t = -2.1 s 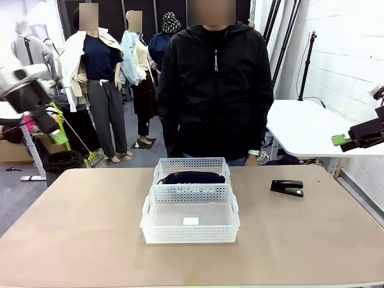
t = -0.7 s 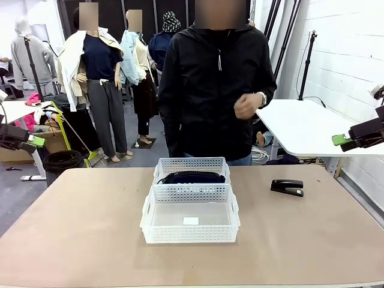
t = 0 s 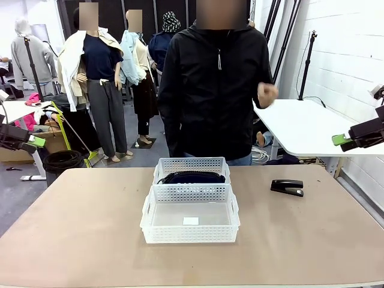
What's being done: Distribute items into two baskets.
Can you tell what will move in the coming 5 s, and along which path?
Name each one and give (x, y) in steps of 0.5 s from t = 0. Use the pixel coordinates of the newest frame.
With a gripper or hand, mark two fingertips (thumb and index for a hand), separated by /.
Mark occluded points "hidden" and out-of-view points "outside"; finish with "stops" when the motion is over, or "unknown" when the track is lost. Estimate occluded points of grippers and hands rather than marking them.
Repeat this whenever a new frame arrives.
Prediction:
hand on the right: (262, 86)/(268, 91) (265, 151)/(283, 162) (257, 146)/(276, 155) (255, 146)/(274, 155) (256, 145)/(276, 156) (261, 146)/(280, 156) (264, 146)/(283, 158) (264, 146)/(283, 158) (263, 146)/(282, 158) (262, 147)/(281, 158) (260, 147)/(279, 158)
robot's right gripper: (341, 149)/(334, 142) (341, 149)/(334, 142) (341, 149)/(334, 142) (341, 149)/(334, 142) (341, 149)/(334, 142) (341, 149)/(334, 142) (341, 148)/(333, 142) (326, 140)/(316, 139) (314, 155)/(305, 161) (303, 168)/(298, 177) (299, 178)/(295, 190)

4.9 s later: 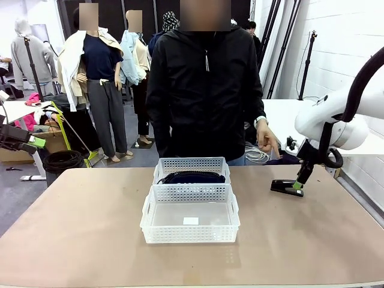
black stapler: (287, 188) (287, 188) (287, 188) (287, 188) (287, 188) (287, 188) (287, 188) (289, 185) (299, 168) (314, 153) (327, 151)
hand on the right: (260, 147)/(279, 158) (260, 148)/(278, 157) (260, 148)/(278, 157) (260, 148)/(277, 154) (259, 149)/(272, 152) (257, 149)/(268, 151) (255, 149)/(263, 151) (246, 157)/(253, 160) (233, 152)/(239, 155) (219, 143)/(225, 150) (203, 149)/(213, 163)
robot's right gripper: (300, 175)/(296, 186) (297, 180)/(294, 192) (297, 179)/(294, 191) (296, 180)/(293, 191) (290, 180)/(288, 192) (287, 180)/(286, 191) (288, 186)/(288, 190) (289, 187)/(289, 191) (296, 166)/(295, 170) (321, 150)/(320, 153) (334, 151)/(332, 154)

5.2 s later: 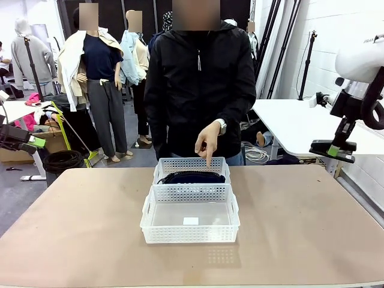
black stapler: (332, 151) (332, 151) (332, 151) (332, 151) (332, 151) (315, 149) (282, 161) (243, 177) (210, 190) (195, 202) (196, 208)
hand on the right: (196, 152)/(208, 169) (196, 150)/(208, 167) (195, 152)/(206, 168) (195, 148)/(207, 165) (198, 145)/(208, 162) (198, 144)/(208, 161) (196, 144)/(206, 161) (194, 144)/(204, 162) (194, 145)/(203, 162) outside outside
robot's right gripper: (334, 150)/(332, 154) (334, 151)/(332, 154) (334, 151)/(332, 154) (334, 151)/(332, 154) (333, 151)/(332, 154) (325, 149)/(324, 153) (284, 157)/(284, 162) (244, 179)/(244, 184) (210, 189)/(211, 195) (192, 202)/(193, 208) (194, 201)/(195, 207)

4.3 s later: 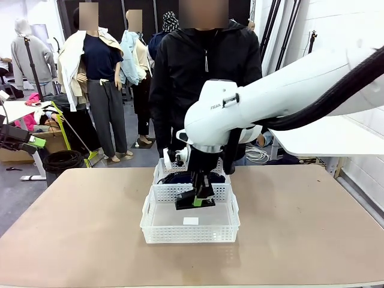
black stapler: (195, 200) (196, 206) (197, 211) (198, 216) stops
robot's right gripper: (196, 198)/(197, 204) (192, 203)/(193, 209) (197, 208)/(198, 214) (197, 209)/(198, 218) (198, 202)/(200, 219) (198, 200)/(201, 218) (198, 201)/(201, 218) (199, 195)/(200, 212) (238, 140)/(236, 154) (304, 131)/(302, 141) (333, 159)/(332, 167)

